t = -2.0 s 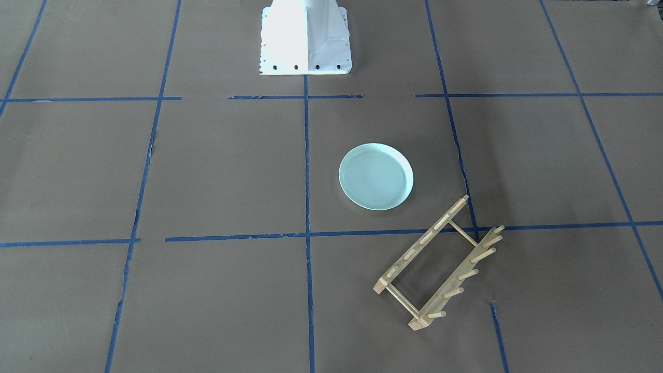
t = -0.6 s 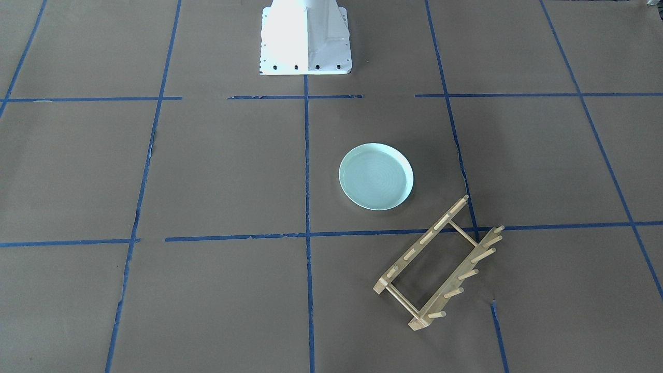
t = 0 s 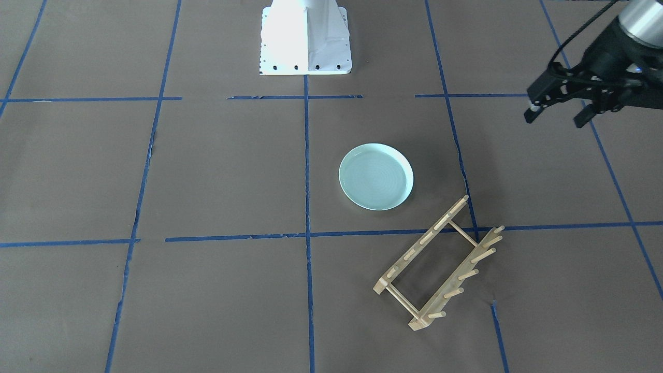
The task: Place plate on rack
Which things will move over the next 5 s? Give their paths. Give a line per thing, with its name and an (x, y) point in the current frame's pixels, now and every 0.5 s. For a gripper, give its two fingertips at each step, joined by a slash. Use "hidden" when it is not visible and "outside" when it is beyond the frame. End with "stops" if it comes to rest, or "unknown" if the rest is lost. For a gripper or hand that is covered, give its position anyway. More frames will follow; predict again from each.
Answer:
pale mint plate: (376, 176) (376, 176) (376, 176) (376, 176) (376, 176) (376, 176) (376, 176) (376, 176) (376, 176) (377, 174) (384, 165)
robot's left gripper: (579, 124)/(532, 120) (490, 130)/(444, 127) (445, 139)/(402, 138) (420, 151)/(380, 151) (390, 169)/(353, 169) (371, 176)/(336, 176) (364, 176)/(332, 176) (358, 176)/(331, 175) (354, 177)/(334, 176) (346, 176)/(340, 176) (340, 172)/(338, 172)

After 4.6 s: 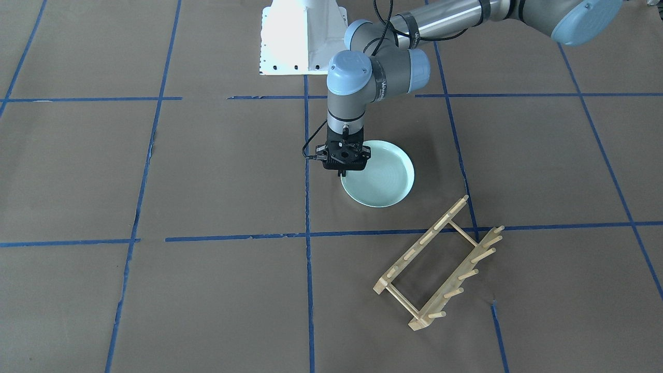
pale mint plate: (377, 173) (387, 163) (396, 153) (412, 155) (433, 169) (455, 183) (476, 224) (471, 249) (453, 252) (442, 254) (438, 260)
robot's left gripper: (345, 176)/(340, 176) (339, 170)/(337, 170) (345, 151)/(344, 151) (392, 114)/(391, 113) (421, 121)/(420, 121) (459, 152)/(459, 152) (507, 205)/(508, 204) (484, 232)/(484, 232) (455, 241)/(456, 240) (451, 245)/(451, 245) (453, 253)/(453, 253)

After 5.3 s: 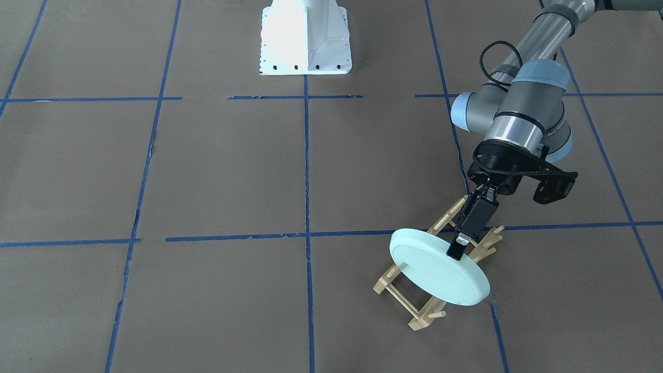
pale mint plate: (439, 266) (434, 272) (429, 279) stops
robot's left gripper: (453, 259)/(453, 259) (451, 262)/(451, 262) (449, 264)/(451, 265) (449, 257)/(455, 257) (459, 254)/(451, 247) (497, 245)/(465, 233) (566, 231)/(518, 221) (631, 223)/(574, 216) outside/(629, 200) outside/(654, 181) outside

